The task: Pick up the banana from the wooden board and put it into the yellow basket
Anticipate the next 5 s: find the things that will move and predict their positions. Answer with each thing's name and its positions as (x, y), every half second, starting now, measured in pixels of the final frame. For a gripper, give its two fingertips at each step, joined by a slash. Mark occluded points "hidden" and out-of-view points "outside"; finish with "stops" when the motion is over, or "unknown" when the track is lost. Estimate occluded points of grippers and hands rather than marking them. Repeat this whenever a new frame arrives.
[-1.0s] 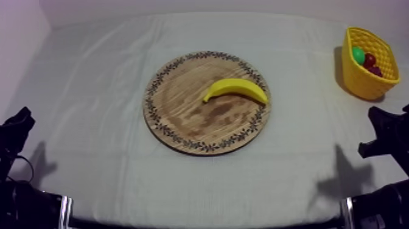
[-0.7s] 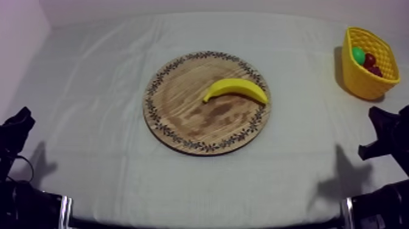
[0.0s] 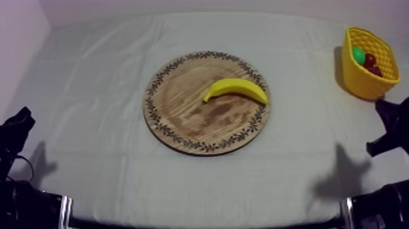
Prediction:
yellow banana: (236, 89) (236, 89) (236, 89) (236, 89) (236, 89) (236, 89) (236, 89) (238, 88) (248, 69) (302, 17) (362, 14)
robot's right gripper: (383, 112)/(383, 111) (402, 48)/(402, 48) outside (291, 19)/(292, 17) (265, 55)/(276, 31) (248, 86)/(262, 54) (239, 98)/(254, 70) (246, 96)/(253, 83) (260, 79)/(266, 67) (312, 30)/(323, 23) (369, 28)/(381, 29)

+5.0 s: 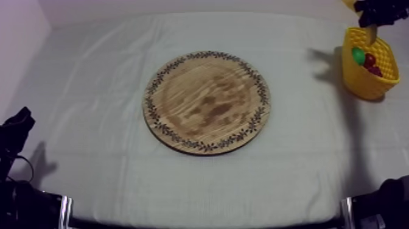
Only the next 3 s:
yellow banana: (362, 14) (357, 44) (354, 62) stops
robot's right gripper: (369, 28)/(381, 29) (372, 46)/(391, 49) (371, 34)/(398, 37) (399, 30)/outside outside (393, 103)/(393, 103) (378, 126)/(378, 125)

